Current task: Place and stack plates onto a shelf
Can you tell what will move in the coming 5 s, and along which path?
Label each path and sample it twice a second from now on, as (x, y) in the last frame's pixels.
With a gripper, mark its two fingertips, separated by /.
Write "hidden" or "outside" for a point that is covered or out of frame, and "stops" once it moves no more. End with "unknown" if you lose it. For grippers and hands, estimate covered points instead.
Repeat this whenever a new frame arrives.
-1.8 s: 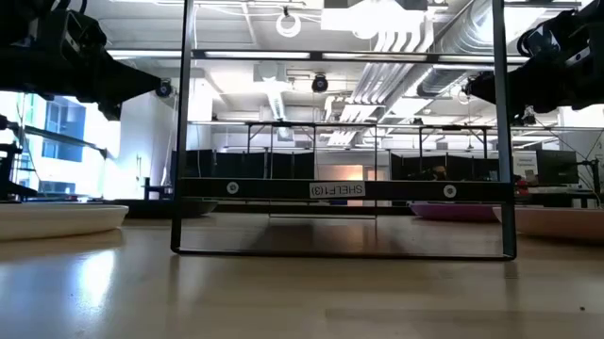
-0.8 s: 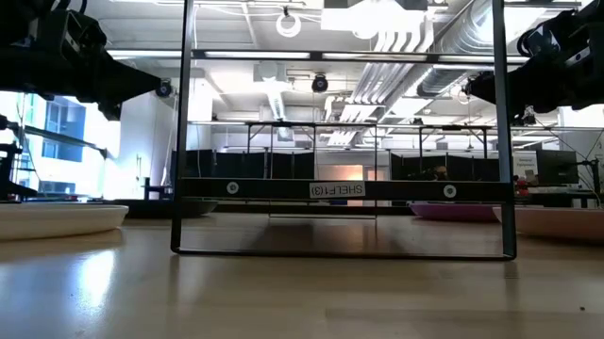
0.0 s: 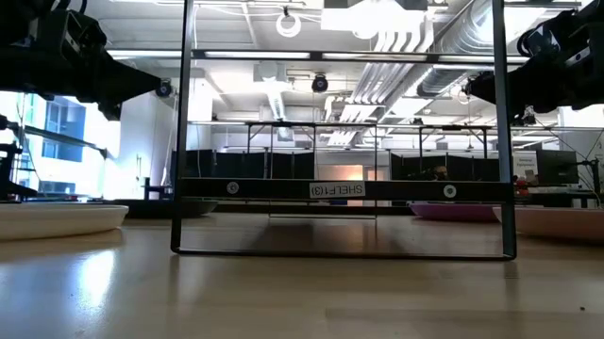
robot's right gripper: (472, 92)/(472, 92) (472, 92)/(472, 92) (472, 92)/(472, 92) (472, 92)/(472, 92) (472, 92)/(472, 92) (487, 1)/(487, 1) (487, 18)/(487, 18) (433, 25)/(433, 25) (447, 127)/(448, 128) (482, 162)/(511, 168) (490, 187)/(522, 189)

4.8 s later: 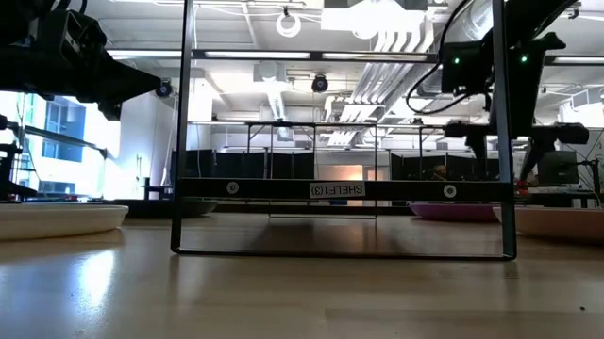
purple plate: (465, 210) (465, 210) (465, 210) (465, 210) (469, 207) (474, 202) (470, 179) (442, 144) (360, 137) (329, 160) (319, 170)
robot's right gripper: (487, 178)/(519, 182) (492, 192)/(523, 193) (502, 216)/(535, 219) (496, 212)/(525, 218) (513, 217)/(515, 217) (532, 199)/(532, 199) (523, 173)/(523, 173) (500, 139)/(500, 139) (406, 155)/(406, 155) (376, 178)/(376, 178) (381, 174)/(381, 174)

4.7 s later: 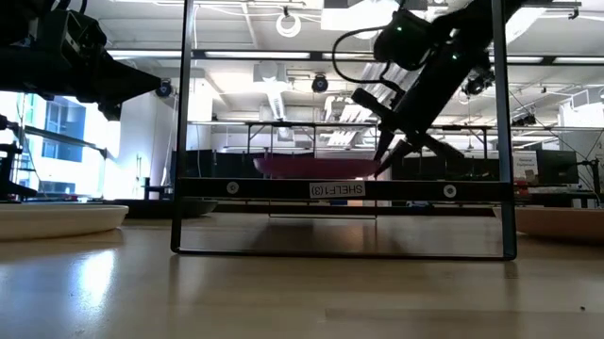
purple plate: (317, 169) (321, 172) (325, 175) (325, 178) stops
robot's left gripper: (161, 84)/(161, 84) (161, 84)/(161, 84) (161, 84)/(161, 84) (161, 84)/(161, 84) (161, 84)/(161, 84) (162, 67)/(162, 67) (161, 47)/(161, 47) (161, 48)/(161, 48) (162, 49)/(162, 49) (179, 29)/(182, 11) (142, 139)/(162, 132)
robot's right gripper: (373, 173)/(373, 173) (377, 173)/(377, 173) (378, 176)/(379, 176) (381, 175)/(395, 180) (391, 118)/(403, 123) (388, 28)/(393, 42) (399, 32)/(401, 46) (415, 27)/(415, 45) (411, 22)/(410, 39) stops

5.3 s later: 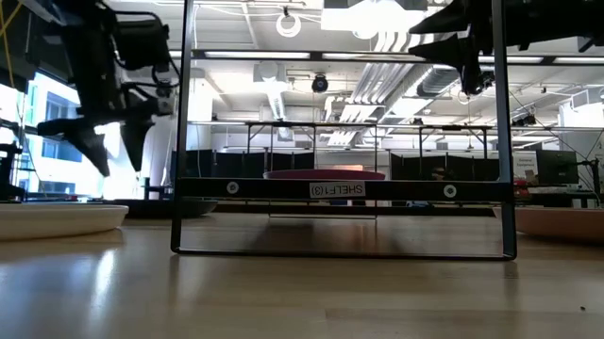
dark green plate: (160, 208) (160, 208) (166, 186) (176, 149) (186, 112) (229, 109) (295, 128) (334, 143) (333, 150) (331, 157) (331, 165)
robot's left gripper: (108, 175)/(136, 170) (103, 211)/(133, 200) (108, 215)/(123, 211) (124, 203)/(124, 203) (128, 117)/(128, 117) (214, 115)/(214, 115) (264, 149)/(264, 148) (277, 157)/(277, 157) (273, 159)/(274, 158) (273, 158)/(274, 157) (273, 158)/(282, 152)
robot's right gripper: (410, 32)/(411, 48) (410, 35)/(411, 51) (410, 40)/(411, 56) stops

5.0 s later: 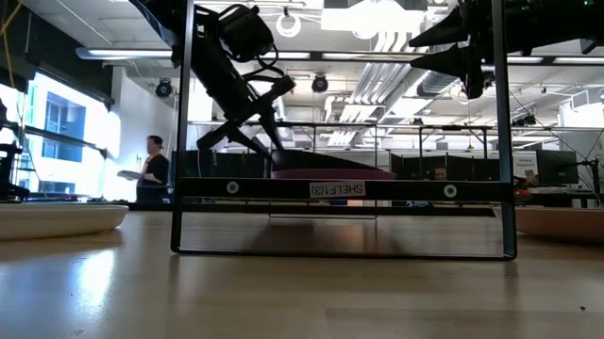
robot's left gripper: (273, 158)/(282, 152) (265, 122)/(277, 112) (220, 103)/(220, 102) (248, 143)/(248, 143) (275, 162)/(275, 162) (281, 150)/(281, 150) (237, 117)/(237, 117) (215, 116)/(215, 116) (213, 121)/(213, 121) (213, 120)/(213, 120) (217, 115)/(217, 115)
robot's right gripper: (411, 45)/(412, 61) (410, 45)/(412, 62) (413, 122)/(414, 124) (421, 175)/(421, 175) (414, 171)/(414, 171) (410, 168)/(410, 168) (398, 175)/(398, 175) (399, 170)/(399, 170) (392, 167)/(392, 167) stops

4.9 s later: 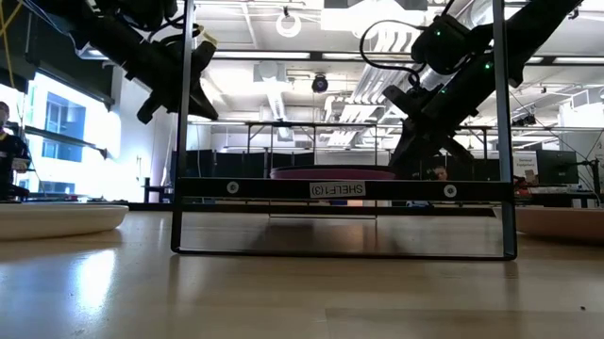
salmon orange plate: (576, 223) (576, 223) (576, 223) (576, 223) (576, 223) (576, 223) (573, 222) (570, 223) (558, 198) (539, 156) (521, 113)
robot's left gripper: (216, 116)/(216, 116) (231, 62)/(231, 62) (223, 0)/(223, 0) (223, 2)/(223, 2) stops
robot's right gripper: (391, 166)/(391, 166) (377, 97)/(377, 97) (392, 19)/(392, 19) (392, 16)/(392, 16) (394, 27)/(394, 27) (527, 159)/(534, 171) (556, 205)/(563, 211) (554, 205)/(559, 209) (570, 223)/(575, 224) (577, 211)/(577, 211) (547, 115)/(547, 115)

